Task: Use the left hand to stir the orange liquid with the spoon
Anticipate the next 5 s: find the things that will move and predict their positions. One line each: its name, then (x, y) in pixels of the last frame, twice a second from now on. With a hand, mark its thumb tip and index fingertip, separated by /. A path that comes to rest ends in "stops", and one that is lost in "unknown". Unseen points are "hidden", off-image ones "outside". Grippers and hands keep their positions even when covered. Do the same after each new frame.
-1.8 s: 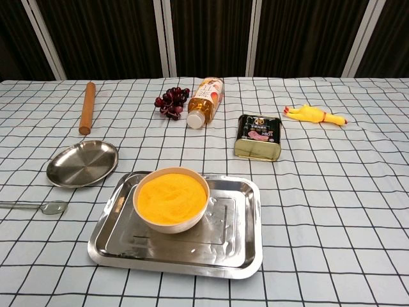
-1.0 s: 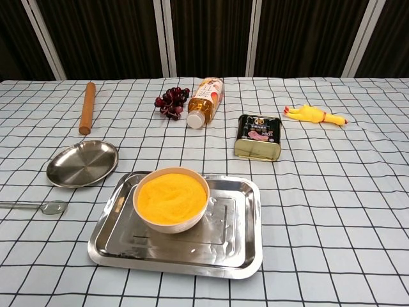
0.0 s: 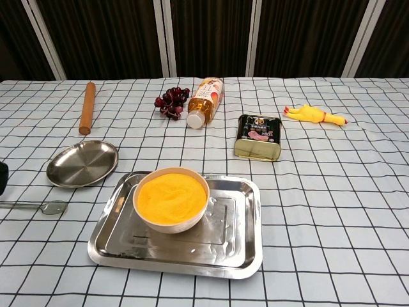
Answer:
clear plastic spoon: (33, 207) (33, 207) (33, 207) (31, 209) (29, 193) (47, 164) (109, 163) (139, 175) (150, 186) stops
silver five-fingered robot hand: (0, 207)/(0, 193) (5, 208)/(12, 198) (15, 211)/(22, 202) (15, 211)/(19, 204) (11, 194)/(15, 186) (29, 165)/(33, 157) (87, 162)/(93, 154) (113, 174)/(122, 160) (119, 185)/(131, 165) (112, 178)/(121, 164) (116, 178)/(126, 166)

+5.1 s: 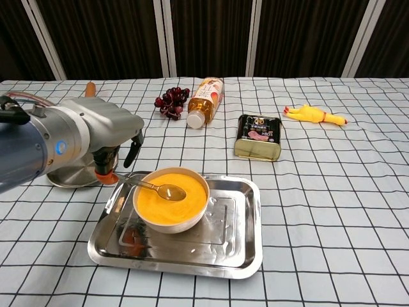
clear plastic spoon: (150, 186) (150, 186) (150, 186) (148, 188) (145, 164) (150, 150) (158, 152) (162, 149) (173, 166) (181, 162) (165, 152)
silver five-fingered robot hand: (116, 179)/(127, 166) (121, 183)/(130, 172) (123, 184)/(130, 175) (124, 184)/(130, 177) (122, 155)/(129, 149) (133, 134)/(141, 128) (151, 131)/(158, 127) (156, 129)/(164, 125) (168, 146)/(176, 142) (177, 140)/(185, 135) (161, 130)/(169, 125)

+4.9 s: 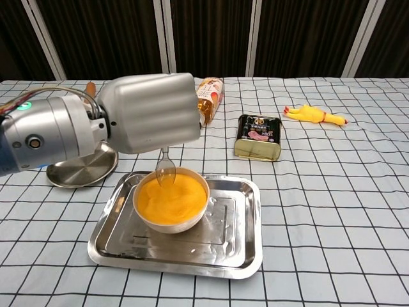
clear plastic spoon: (166, 151) (164, 156) (164, 162) (174, 170) (173, 161) (180, 165) (178, 172) (164, 163) (173, 164) (172, 164) (160, 156)
silver five-fingered robot hand: (161, 129)/(169, 124) (160, 135)/(168, 131) (161, 143)/(169, 138) (171, 151)/(178, 146) (169, 139)/(177, 135) (176, 142)/(184, 138) (174, 150)/(182, 146) (160, 142)/(168, 137) (168, 142)/(176, 137) (167, 142)/(174, 137) (155, 135)/(162, 131)

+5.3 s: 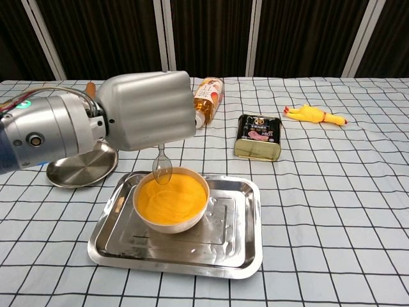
clear plastic spoon: (161, 147) (163, 161) (167, 171) (168, 162) (163, 159) (165, 160) (158, 160) (122, 129) (76, 123) (66, 146) (66, 156)
silver five-fingered robot hand: (157, 125)/(164, 121) (159, 141)/(167, 137) (165, 152)/(172, 147) (165, 140)/(173, 136) (161, 139)/(169, 134) (166, 141)/(173, 137) (157, 141)/(164, 136) (111, 109)/(119, 103) (58, 107)/(65, 101) (45, 136)/(51, 129) (37, 153)/(43, 143)

